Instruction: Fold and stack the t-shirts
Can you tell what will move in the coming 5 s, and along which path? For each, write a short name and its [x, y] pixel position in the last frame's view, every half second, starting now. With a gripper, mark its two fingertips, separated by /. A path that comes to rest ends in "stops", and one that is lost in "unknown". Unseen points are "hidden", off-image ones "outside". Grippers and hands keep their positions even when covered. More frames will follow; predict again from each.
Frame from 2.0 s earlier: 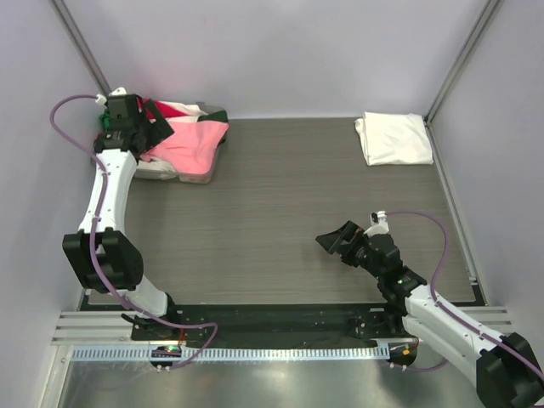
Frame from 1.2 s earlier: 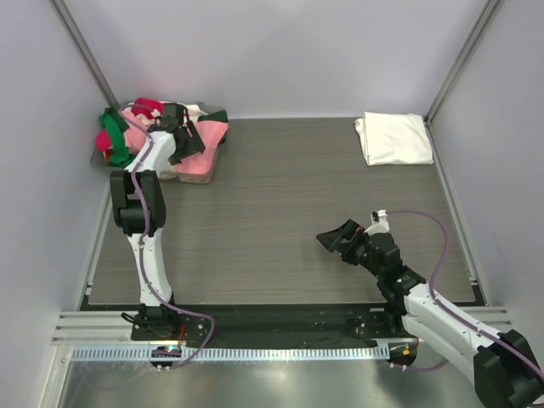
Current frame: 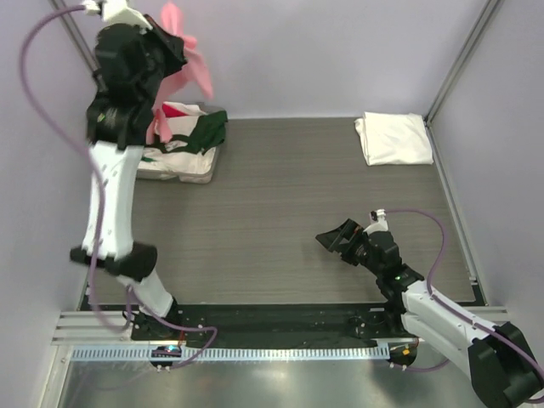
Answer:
pink t-shirt: [173, 74] [270, 182] [302, 231] [302, 231] [301, 231] [298, 232] [292, 236] stops
robot's left gripper: [176, 42]/[176, 42] [226, 150]/[250, 143] [213, 234]/[233, 226] [235, 272]/[253, 267] [258, 270]/[265, 268] [235, 255]/[235, 255] [210, 269]/[210, 269] stops
robot's right gripper: [318, 236]/[334, 245] [337, 220]/[354, 230] [337, 229]/[361, 242] [329, 242]/[350, 254] [329, 248]/[351, 260] [320, 248]/[340, 259] [314, 250]/[323, 254] [337, 231]/[351, 238] [342, 223]/[355, 228] [340, 219]/[347, 222] [344, 224]/[350, 226]

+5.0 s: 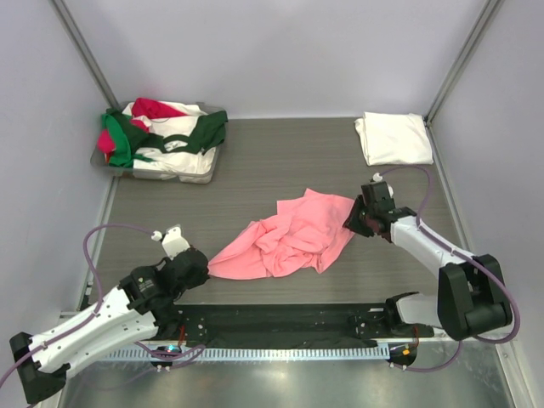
pink t-shirt: [292, 239] [291, 239] [285, 235] [276, 230] [307, 228] [340, 240] [338, 245] [338, 246] [337, 246] [336, 246] [333, 240]
robot's left gripper: [207, 268]/[207, 268] [206, 268]/[206, 268] [206, 268]/[206, 268] [177, 234]/[177, 234] [116, 195]/[116, 195] [203, 210]/[223, 208] [290, 206]/[312, 207] [313, 211]/[331, 211] [314, 204]/[330, 202] [321, 208]/[326, 207] [317, 193]/[317, 193]
robot's right gripper: [344, 225]/[351, 228] [345, 233]/[352, 236] [346, 232]/[346, 232] [359, 190]/[359, 190] [403, 158]/[403, 158] [395, 199]/[395, 199] [395, 213]/[395, 213] [394, 213]/[394, 213] [392, 215]/[392, 215] [389, 219]/[389, 219] [394, 213]/[394, 213]

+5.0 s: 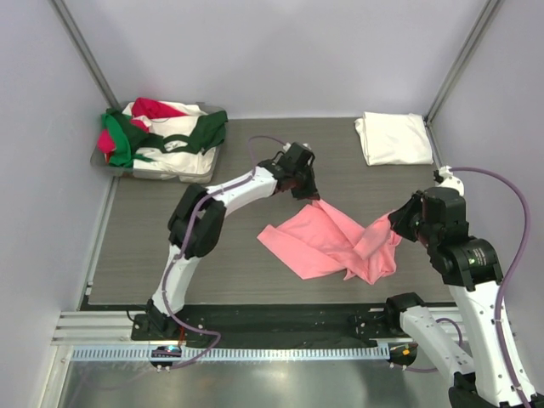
pink t-shirt: [334, 243] [320, 197] [344, 229] [303, 235] [297, 235] [295, 235] [297, 227] [297, 216] stops
robot's left gripper: [320, 195]/[320, 195] [244, 129]/[244, 129] [111, 167]/[111, 167] [182, 141]/[182, 141] [188, 190]/[214, 181] [197, 226]/[222, 215] [207, 226]/[230, 214] [202, 207]/[226, 197] [199, 265]/[210, 258] [208, 266]/[217, 259] [212, 259]/[217, 255]
robot's right gripper: [392, 215]/[392, 215] [444, 177]/[444, 177] [505, 193]/[505, 193] [413, 114]/[413, 114] [358, 157]/[385, 166] [336, 191]/[360, 202] [324, 179]/[346, 189] [331, 182]/[355, 192] [352, 217]/[377, 232] [351, 225]/[376, 240] [349, 230]/[374, 245]

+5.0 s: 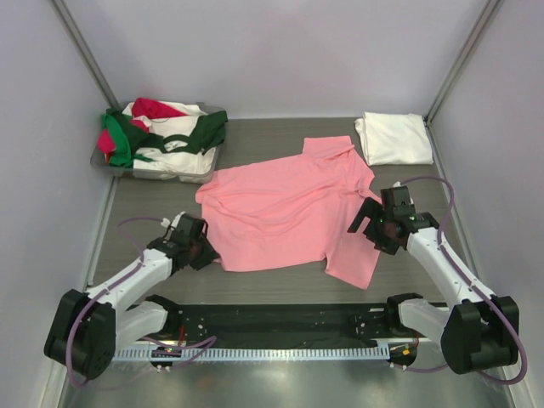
pink t-shirt: [296, 212] [296, 212] [296, 212] [296, 213] [295, 213] [293, 216] [289, 219] [283, 222] [280, 224] stops
robot's left gripper: [212, 259]/[217, 255] [211, 258]/[215, 255] [214, 255]/[218, 253] [220, 256]/[221, 256] [214, 263]/[214, 263] [198, 270]/[198, 270] [189, 276]/[189, 276] [176, 266]/[176, 266] [173, 267]/[173, 267] [172, 267]/[172, 267] [177, 272]/[177, 272]
robot's right gripper: [349, 230]/[374, 245] [349, 232]/[373, 247] [348, 233]/[372, 247] [348, 232]/[372, 247] [349, 231]/[373, 247] [358, 242]/[380, 261] [343, 267]/[363, 280] [348, 252]/[370, 265] [343, 272]/[365, 281] [350, 290]/[353, 291] [354, 266]/[354, 266]

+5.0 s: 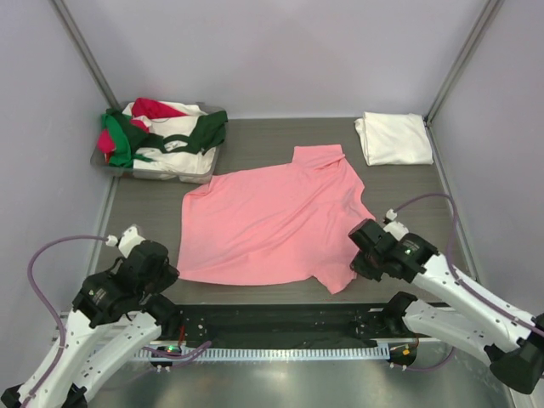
pink t-shirt: [279, 224] [281, 225] [279, 219] [286, 210] [285, 211] [285, 211] [285, 211] [282, 208] [284, 204] [290, 223] [293, 231]
robot's left gripper: [176, 271]/[176, 271] [183, 278]/[183, 278] [188, 259]/[188, 259] [177, 234]/[177, 234] [174, 234]/[183, 229] [171, 244]/[191, 228] [186, 269]/[201, 253] [195, 256]/[195, 256] [181, 212]/[181, 212] [196, 266]/[196, 266] [191, 275]/[199, 254]
robot's right gripper: [353, 269]/[353, 269] [370, 260]/[370, 260] [360, 243]/[360, 243] [355, 201]/[355, 201] [335, 179]/[361, 186] [363, 212]/[386, 226] [363, 230]/[380, 244] [370, 227]/[371, 228] [392, 194]/[392, 194] [381, 252]/[381, 253] [367, 251]/[383, 275]

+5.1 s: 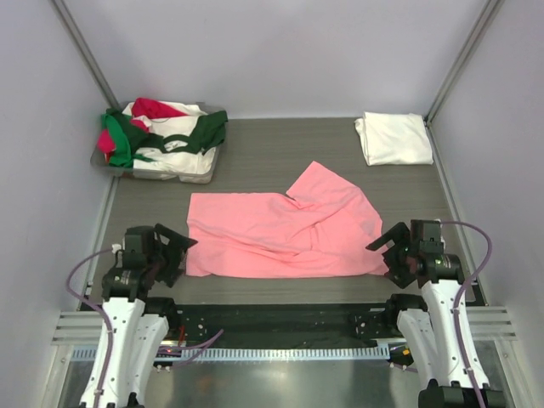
pink t-shirt: [293, 231] [293, 231] [293, 231] [293, 231] [294, 229] [295, 220] [295, 220] [296, 221] [294, 222] [296, 232] [293, 237]
clear plastic bin of shirts: [159, 143] [159, 143] [159, 143] [159, 143] [159, 143] [159, 143] [165, 136] stops
robot's left gripper: [183, 269]/[194, 242] [165, 240]/[188, 222] [165, 242]/[189, 226] [164, 242]/[189, 225] [169, 233]/[192, 217] [185, 205]/[201, 194] [199, 191]/[210, 183] [211, 185]/[211, 185] [198, 180]/[198, 180] [196, 204]/[196, 204] [197, 206]/[197, 206]
robot's right gripper: [368, 247]/[385, 272] [331, 168]/[354, 179] [305, 156]/[324, 158] [313, 162]/[315, 162] [343, 152]/[343, 152] [342, 142]/[342, 142] [339, 151]/[339, 151] [340, 155]/[340, 155] [352, 162]/[352, 162] [367, 197]/[367, 197] [387, 220]/[387, 220]

